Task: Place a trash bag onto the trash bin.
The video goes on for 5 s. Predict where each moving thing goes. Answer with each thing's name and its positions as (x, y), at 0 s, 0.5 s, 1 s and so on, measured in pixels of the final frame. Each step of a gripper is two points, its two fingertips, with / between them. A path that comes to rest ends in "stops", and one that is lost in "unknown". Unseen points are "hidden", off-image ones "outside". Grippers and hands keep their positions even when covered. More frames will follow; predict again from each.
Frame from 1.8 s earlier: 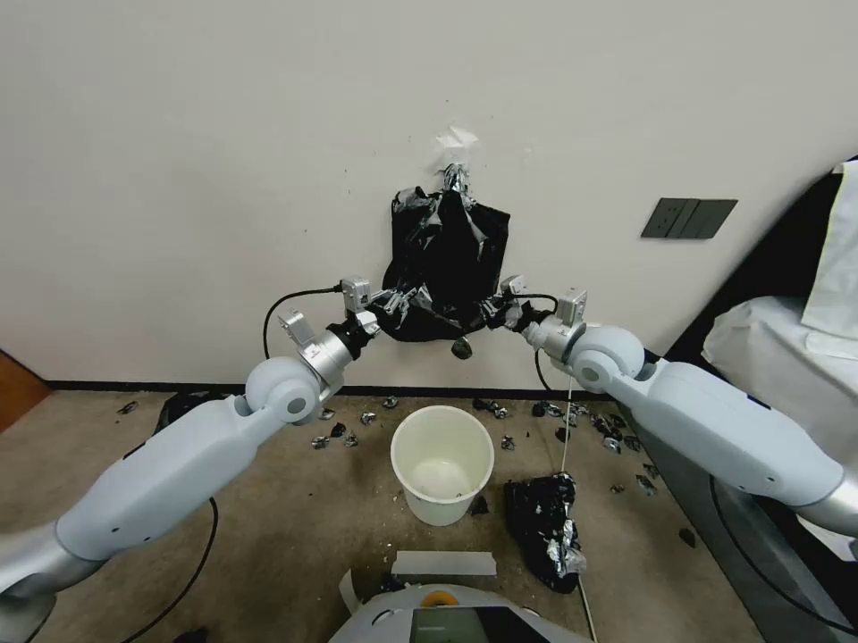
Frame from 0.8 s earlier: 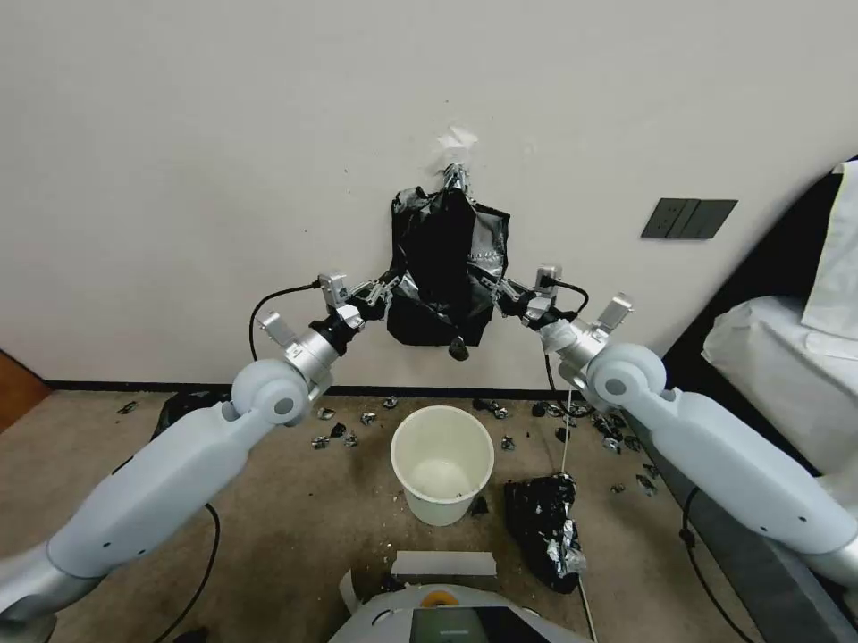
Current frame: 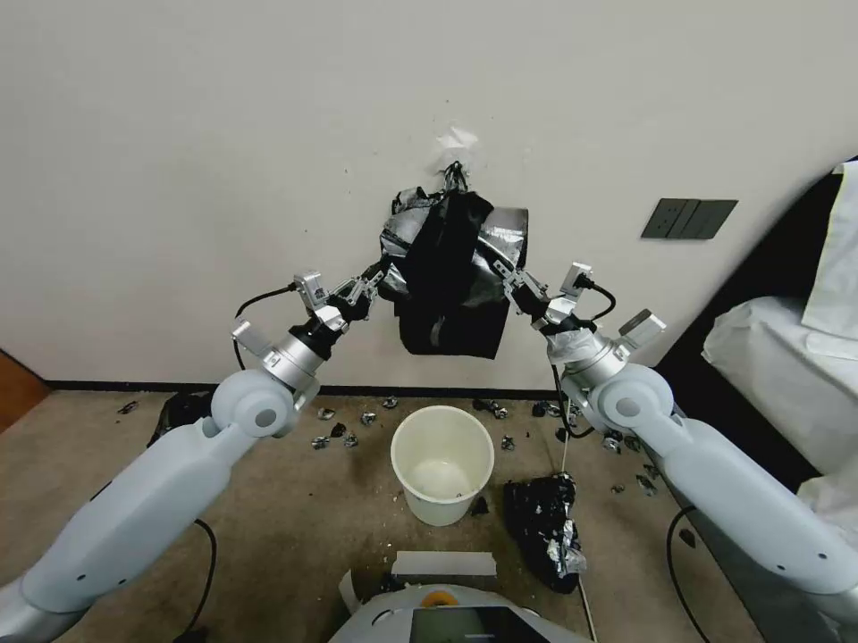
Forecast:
black trash bag: (452, 268) (448, 268) (430, 324) (426, 364) (427, 395) (439, 400) (450, 405) (452, 409) (445, 402) (446, 410) (445, 421)
robot's left gripper: (391, 259)/(391, 259) (383, 264)/(383, 264) (367, 273)/(367, 273) (363, 309)/(364, 309) (390, 326)/(391, 326) (412, 334)/(413, 335) (437, 361)/(437, 361) (429, 365)/(429, 365) (413, 357)/(413, 357) (419, 378)/(419, 378) (411, 397)/(411, 397)
robot's right gripper: (483, 246)/(483, 246) (488, 264)/(488, 264) (480, 291)/(480, 291) (461, 326)/(461, 326) (461, 337)/(461, 337) (462, 341)/(462, 341) (462, 349)/(461, 350) (450, 355)/(450, 355) (438, 359)/(438, 359) (441, 381)/(441, 381) (450, 396)/(450, 396)

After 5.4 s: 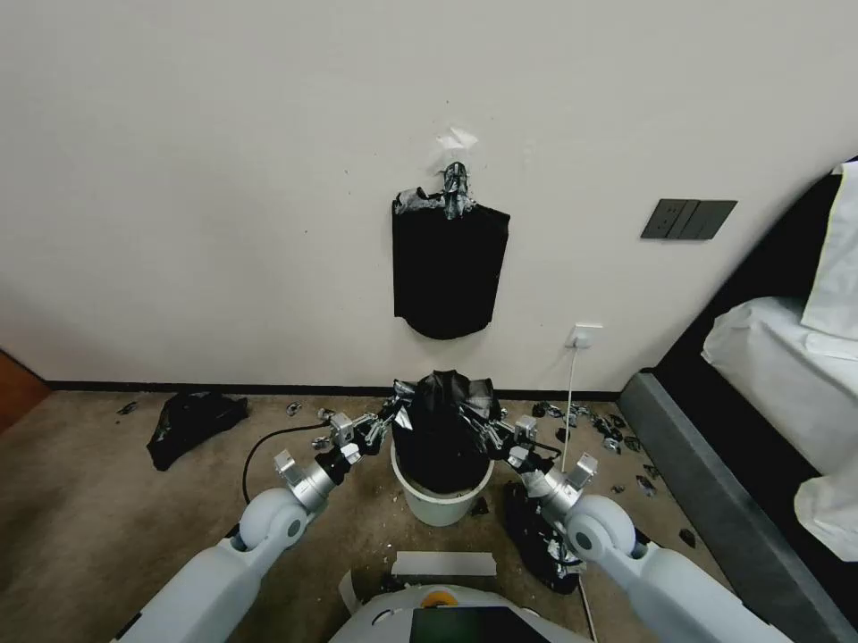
black trash bag: (444, 429) (444, 432) (445, 434) (445, 438) (444, 442) (442, 453) (444, 462) (444, 468) (446, 480) (445, 484) (444, 487)
robot's left gripper: (402, 404)/(402, 404) (397, 418)/(397, 418) (389, 433)/(389, 433) (386, 442)/(386, 442) (383, 457)/(383, 457) (384, 472)/(384, 472) (383, 487)/(383, 487) (384, 490)/(384, 490) stops
robot's right gripper: (464, 408)/(464, 408) (474, 423)/(474, 423) (485, 436)/(484, 436) (491, 446)/(491, 446) (491, 461)/(491, 461) (491, 478)/(491, 478) (493, 491)/(493, 492) stops

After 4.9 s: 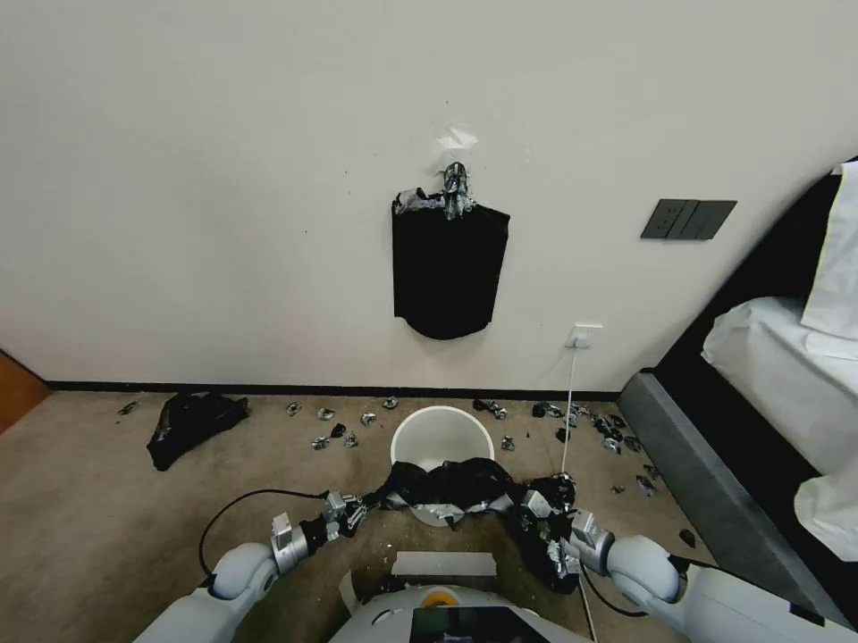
robot's left gripper: (385, 494)/(385, 494) (382, 494)/(382, 494) (373, 493)/(381, 516) (371, 495)/(379, 527) (366, 495)/(372, 530) (337, 457)/(349, 498) (325, 405)/(354, 433) (328, 402)/(358, 430) stops
robot's right gripper: (495, 497)/(495, 497) (499, 491)/(497, 494) (506, 493)/(504, 497) (508, 507)/(506, 511) (515, 516)/(514, 521) (544, 477)/(543, 481) (516, 399)/(515, 403) (476, 386)/(475, 390) (477, 380)/(473, 393) (457, 387)/(451, 421) (451, 392)/(447, 427)

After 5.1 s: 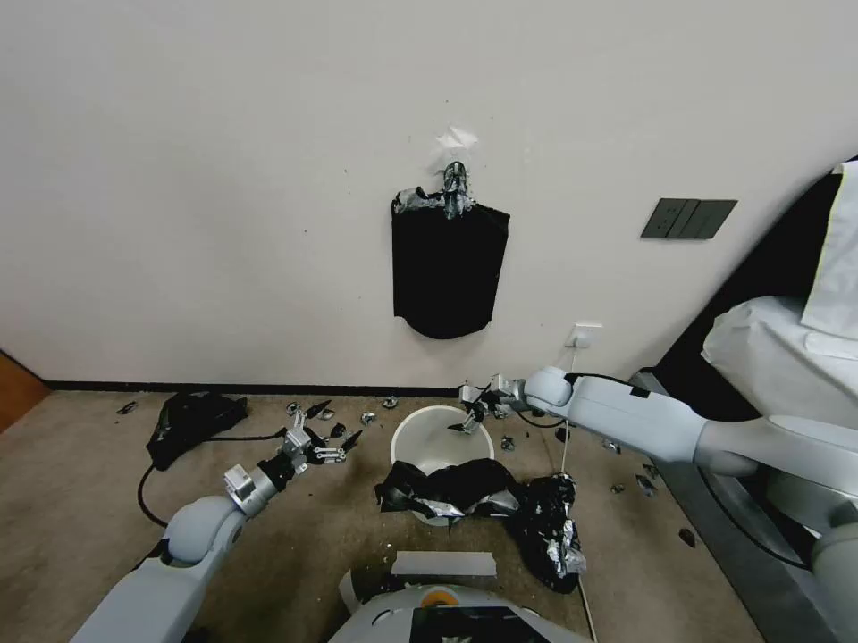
black trash bag: (449, 490) (449, 490) (448, 492) (446, 494) (444, 494) (444, 490) (445, 487) (440, 478) (426, 456) (408, 453) (401, 463)
white trash bin: (442, 465) (442, 465) (442, 466) (444, 463) (448, 458) (454, 453) (461, 447) (463, 440) (457, 432) (446, 442) (440, 454)
robot's left gripper: (330, 403)/(361, 431) (329, 404)/(360, 432) (331, 407)/(361, 434) (330, 408)/(361, 435) (330, 408)/(361, 435) (330, 408)/(361, 435) (328, 406)/(360, 432) (326, 405)/(359, 430) (320, 401)/(354, 423) (313, 399)/(349, 418) (310, 401)/(345, 419)
robot's right gripper: (450, 395)/(447, 428) (441, 410)/(439, 430) (440, 417)/(439, 422) (444, 416)/(443, 421) (456, 415)/(455, 417) (472, 415)/(471, 417) (486, 409)/(485, 410) (489, 408)/(489, 409) (493, 402)/(492, 403) (485, 425)/(485, 425) (480, 437)/(479, 437)

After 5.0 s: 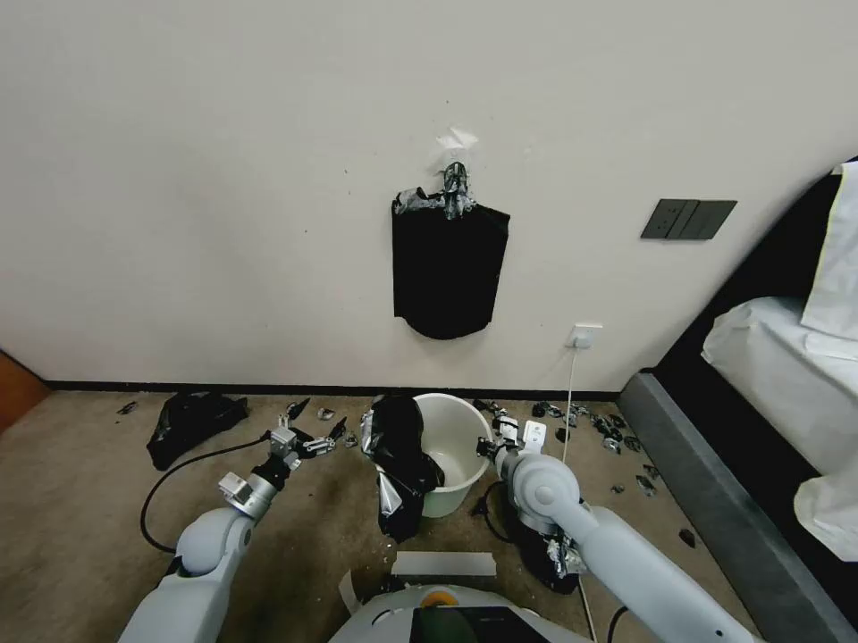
robot's left gripper: (310, 401)/(345, 419) (305, 402)/(341, 419) (304, 403)/(340, 421) (304, 405)/(340, 422) (298, 409)/(334, 426) (299, 414)/(336, 430) (296, 417)/(332, 432) (298, 418)/(334, 433) (301, 419)/(336, 434) (335, 431)/(366, 450) (363, 445)/(391, 458)
robot's right gripper: (480, 437)/(479, 437) (477, 447)/(476, 447) (482, 453)/(475, 452) (499, 448)/(471, 444) (468, 424)/(430, 445) (418, 440)/(378, 464) (402, 456)/(363, 485) (403, 448)/(368, 478) (398, 452)/(382, 467) (399, 454)/(397, 456) (400, 454)/(397, 456)

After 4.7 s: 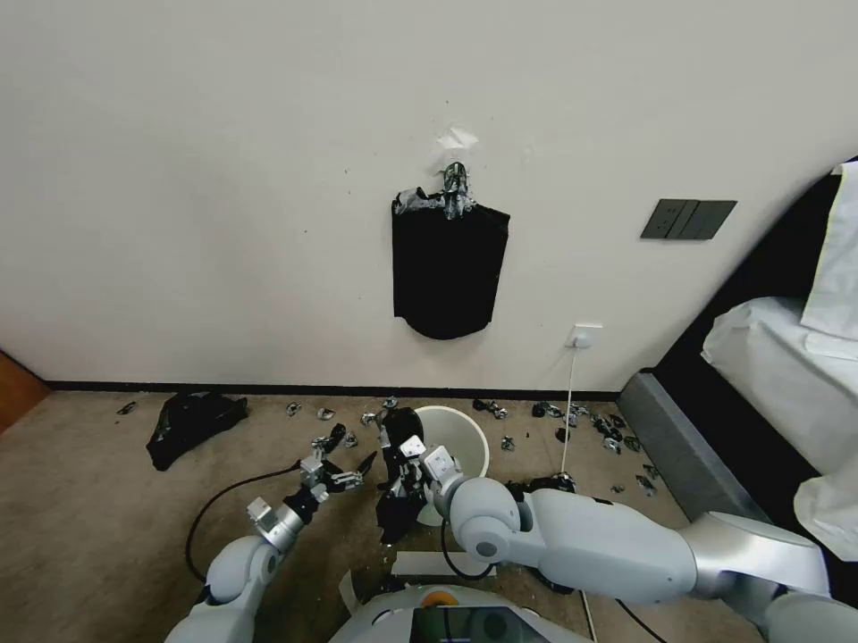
black trash bag: (404, 474) (404, 474) (402, 474) (401, 473) (400, 473) (401, 473) (401, 473) (401, 473) (399, 473) (399, 469) (390, 451)
white trash bin: (437, 465) (437, 465) (437, 465) (437, 465) (437, 465) (437, 465) (437, 465) (437, 465) (439, 474) (437, 472) (421, 449)
robot's left gripper: (350, 437)/(379, 454) (366, 447)/(395, 456) (363, 452)/(395, 453) (370, 458)/(401, 454) (376, 453)/(392, 451) (381, 456)/(396, 453) (383, 456)/(398, 452) (388, 458)/(403, 453) (396, 459)/(402, 456) (397, 456)/(397, 456) (380, 436)/(381, 436)
robot's right gripper: (401, 455)/(398, 457) (397, 455)/(395, 457) (396, 453)/(393, 455) (392, 453)/(390, 455) (388, 454)/(385, 456) (397, 442)/(394, 444) (399, 442)/(397, 444) (400, 442)/(397, 444) (400, 443)/(397, 444) (399, 442)/(396, 444) (398, 438)/(378, 451)

